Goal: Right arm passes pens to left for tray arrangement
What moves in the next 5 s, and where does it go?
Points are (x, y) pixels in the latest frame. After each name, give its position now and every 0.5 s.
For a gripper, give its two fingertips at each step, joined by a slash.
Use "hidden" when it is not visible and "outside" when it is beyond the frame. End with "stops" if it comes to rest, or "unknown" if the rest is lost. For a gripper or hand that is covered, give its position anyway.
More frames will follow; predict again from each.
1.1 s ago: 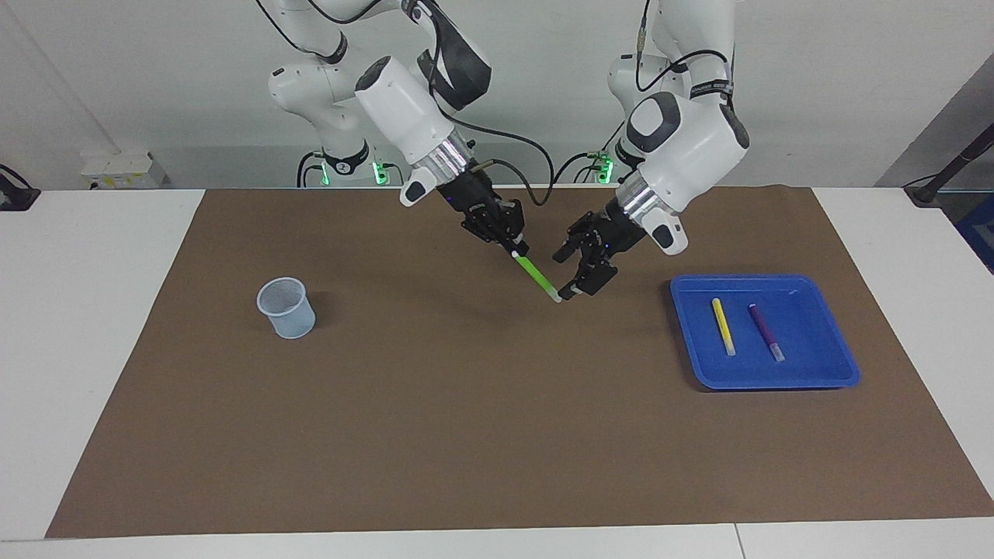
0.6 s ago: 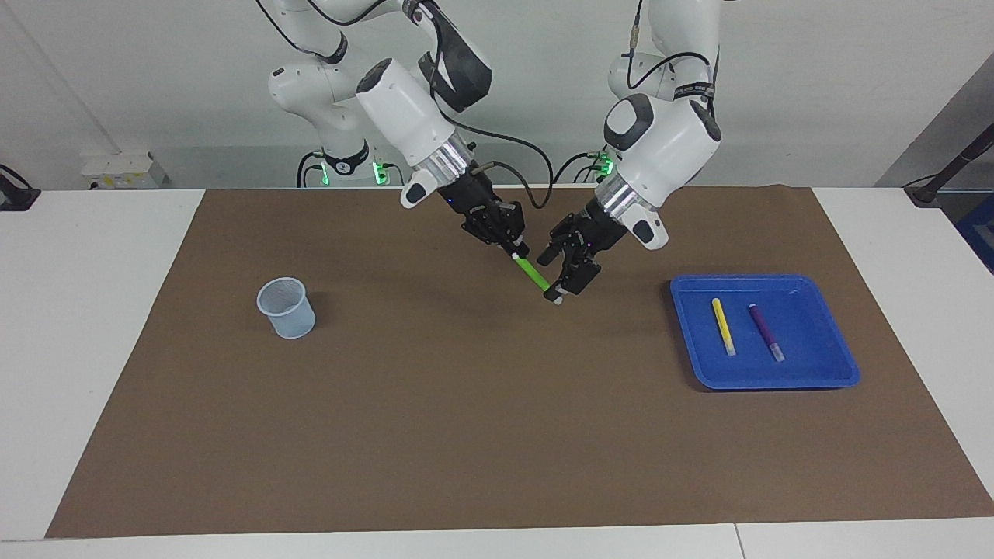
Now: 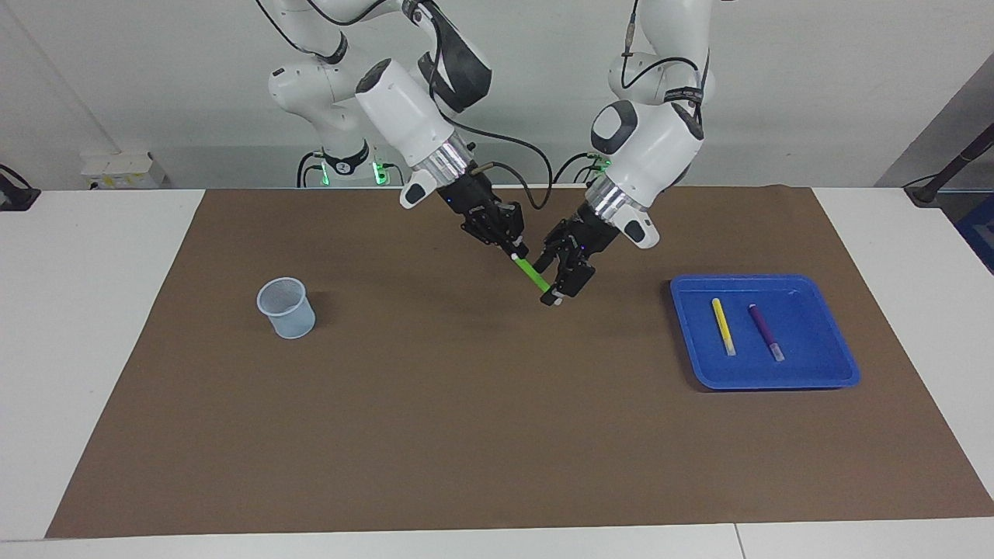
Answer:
green pen: (536, 279) (534, 279) (533, 281) (533, 278) (543, 268) (600, 255) (689, 249) (748, 259) (773, 281) (785, 301) (788, 313)
robot's left gripper: (546, 303)/(536, 273) (540, 301)/(533, 278) (533, 292)/(531, 286) (534, 289)/(532, 283) (533, 282)/(533, 276) (592, 262)/(597, 259) (686, 256)/(693, 255) (752, 263)/(760, 263) (771, 286)/(779, 286) (779, 307)/(787, 307) (786, 320)/(793, 320)
robot's right gripper: (518, 257)/(525, 256) (517, 258)/(524, 257) (516, 259)/(523, 258) (516, 258)/(523, 257) (485, 248)/(520, 244) (392, 229)/(434, 228) (328, 217)/(376, 218) (284, 224)/(334, 223) (284, 235)/(335, 234) (292, 234)/(344, 231) (273, 236)/(324, 235)

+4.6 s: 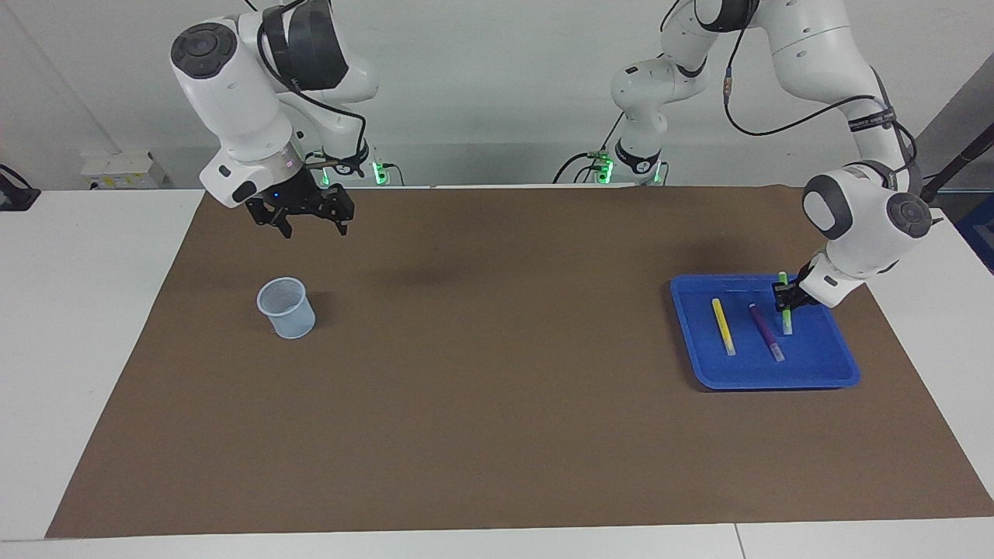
robot's left gripper: (781, 309)/(789, 309) (786, 322)/(794, 322) (773, 325)/(805, 325) (778, 325)/(819, 324) (790, 325)/(833, 323) (789, 314)/(836, 311) (781, 284)/(831, 283) (765, 257)/(818, 257) (753, 236)/(807, 234) (752, 217)/(805, 213) (748, 206)/(801, 202)
robot's right gripper: (292, 234)/(343, 231) (271, 236)/(322, 236) stops

